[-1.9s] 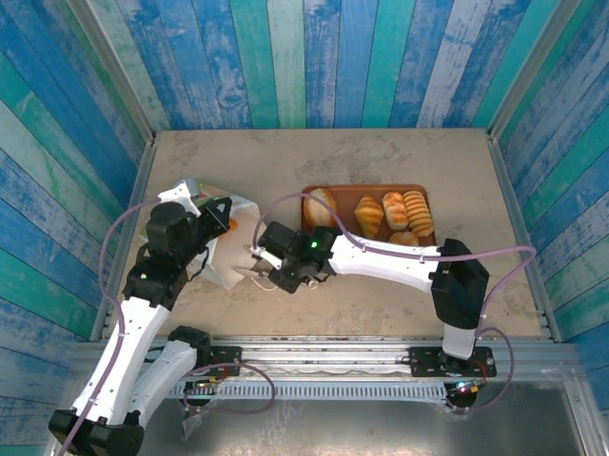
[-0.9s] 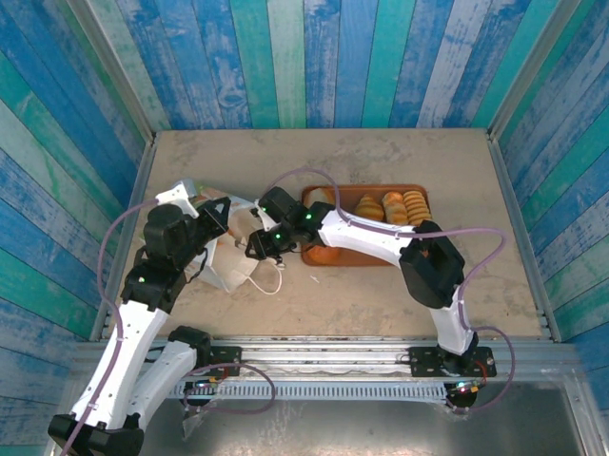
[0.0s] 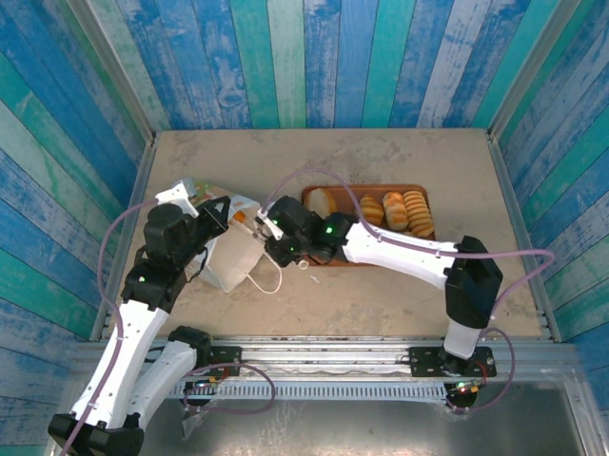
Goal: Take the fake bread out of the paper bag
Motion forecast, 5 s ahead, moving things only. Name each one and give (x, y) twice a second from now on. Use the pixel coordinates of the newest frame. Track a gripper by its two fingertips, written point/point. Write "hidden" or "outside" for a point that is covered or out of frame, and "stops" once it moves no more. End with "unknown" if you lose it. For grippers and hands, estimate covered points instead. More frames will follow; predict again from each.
paper bag: (209, 233) (211, 236) (211, 235) (210, 235) (209, 236) (207, 239) stops
striped fake croissant: (227, 218) (234, 246) (232, 248) (230, 250) (241, 248) (271, 243) (300, 237) (338, 228) (363, 241) (368, 253) (364, 251)
metal tongs: (267, 240) (270, 267) (264, 265) (257, 264) (267, 262) (301, 259) (335, 257) (372, 255) (391, 264) (387, 268) (383, 264)
robot's left gripper: (228, 199)/(228, 199) (228, 199)/(228, 199) (230, 199)/(230, 199) (231, 199)/(231, 199) (231, 199)/(231, 199) (231, 199)/(231, 199) (218, 196)/(218, 196) (198, 201)/(198, 201) (202, 201)/(202, 200) stops
robot's right gripper: (267, 249)/(274, 242) (285, 270)/(286, 258) (276, 278)/(282, 261) (259, 270)/(270, 255) (262, 272)/(269, 262) (285, 272)/(291, 261) (346, 271)/(351, 259) (381, 262)/(389, 252) (392, 282)/(402, 275) (389, 283)/(400, 276) (379, 276)/(392, 269)

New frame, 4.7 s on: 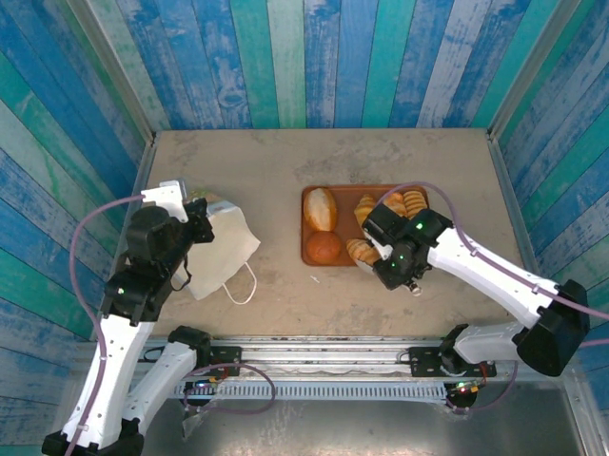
striped fake croissant: (367, 254) (362, 249) (357, 245) (353, 241) stops
metal tongs: (384, 266) (382, 262) (379, 259) (376, 255) (378, 246) (386, 229) (408, 221) (432, 217) (453, 211) (460, 202) (459, 200)
robot's left gripper: (205, 200)/(205, 200) (208, 201)/(208, 201) (209, 201)/(209, 201) (209, 201)/(209, 201) (211, 200)/(211, 200) (212, 200)/(212, 200) (215, 197)/(215, 197) (217, 196)/(217, 196) (216, 196)/(216, 196) (217, 197)/(217, 197) (215, 201)/(215, 201)
robot's right gripper: (386, 281)/(398, 274) (376, 274)/(389, 267) (376, 263)/(392, 255) (376, 268)/(388, 262) (375, 261)/(390, 254) (382, 242)/(397, 236) (402, 223)/(418, 218) (425, 220)/(439, 220) (444, 218)/(457, 221) (447, 207)/(460, 211) (450, 203)/(464, 205)

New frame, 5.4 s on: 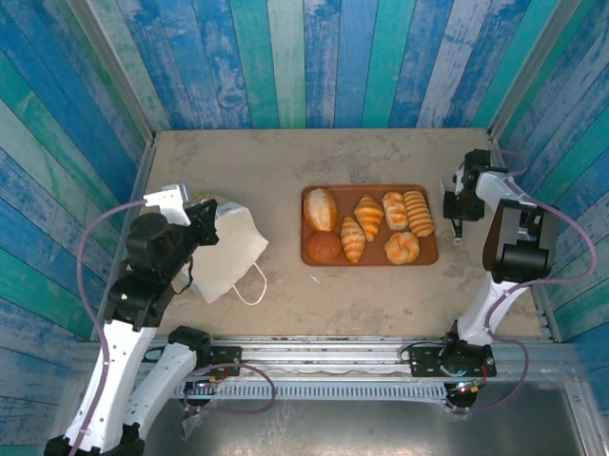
paper bag: (212, 246) (215, 252) (218, 258) (224, 257) (230, 250) (232, 242) (229, 236) (226, 242) (226, 239) (227, 238) (231, 231)
robot's left gripper: (215, 201)/(215, 201) (216, 216)/(216, 216) (213, 224)/(213, 224) (230, 207)/(230, 207) (230, 196)/(230, 196) (222, 185)/(222, 185) (218, 181)/(218, 181) (218, 181)/(218, 181) (218, 182)/(218, 182) (217, 182)/(217, 182) (215, 166)/(216, 166)
robot's right gripper: (446, 216)/(461, 217) (449, 218)/(464, 219) (450, 220)/(466, 222) (448, 217)/(472, 222) (452, 200)/(479, 206) (390, 188)/(406, 189) (306, 230)/(319, 227) (276, 245)/(289, 243) (266, 264)/(279, 262) (273, 260)/(276, 259) (273, 216)/(273, 215)

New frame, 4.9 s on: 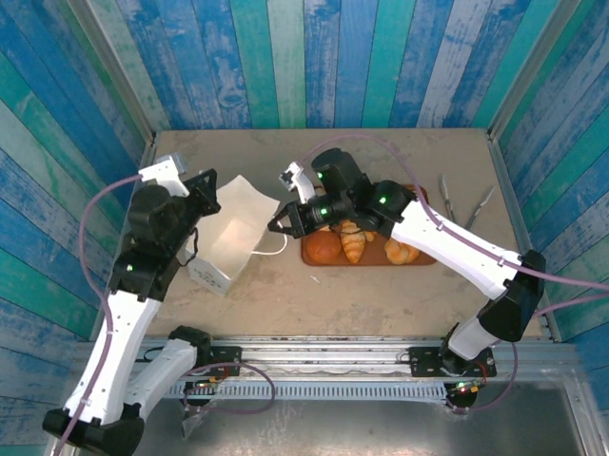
paper bag: (228, 235) (241, 215) (250, 196) (247, 189) (228, 198) (202, 212) (182, 222) (175, 230) (174, 235) stops
robot's left gripper: (214, 172)/(215, 172) (221, 148)/(222, 148) (216, 132)/(216, 131) (213, 122)/(215, 121) (198, 138)/(212, 129) (162, 150)/(195, 131) (149, 179)/(180, 162) (148, 206)/(174, 183) (146, 233)/(168, 206) (141, 240)/(164, 210) (141, 241)/(166, 212)
robot's right gripper: (270, 227)/(271, 227) (285, 180)/(286, 180) (291, 148)/(292, 148) (298, 137)/(300, 137) (292, 140)/(300, 141) (314, 144)/(333, 142) (401, 166)/(443, 159) (314, 183)/(337, 167) (275, 199)/(294, 179) (200, 198)/(216, 181) (196, 195)/(204, 189)

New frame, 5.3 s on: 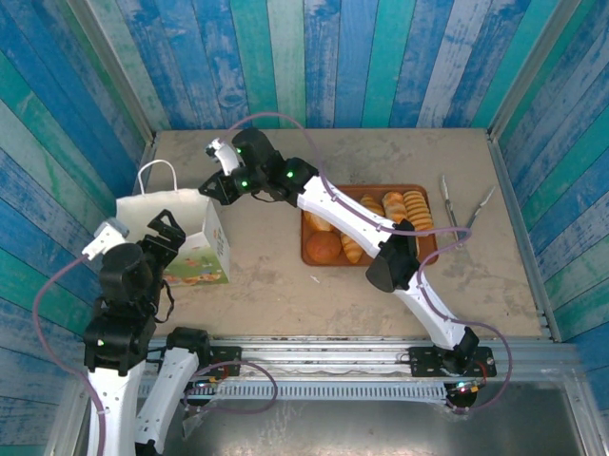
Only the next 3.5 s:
paper bag: (174, 236) (200, 211) (231, 181) (244, 178) stops
robot's left gripper: (143, 240)/(168, 212) (146, 235)/(171, 208) (163, 225)/(188, 203) (172, 223)/(196, 202) (181, 227)/(204, 207) (179, 228)/(204, 209) (180, 228)/(210, 216) (183, 212)/(215, 205)
robot's right gripper: (200, 192)/(202, 191) (222, 170)/(222, 170) (274, 151)/(274, 151) (283, 148)/(283, 148) (275, 148)/(293, 145) (378, 142)/(420, 137) (441, 214)/(476, 217) (418, 207)/(449, 206)

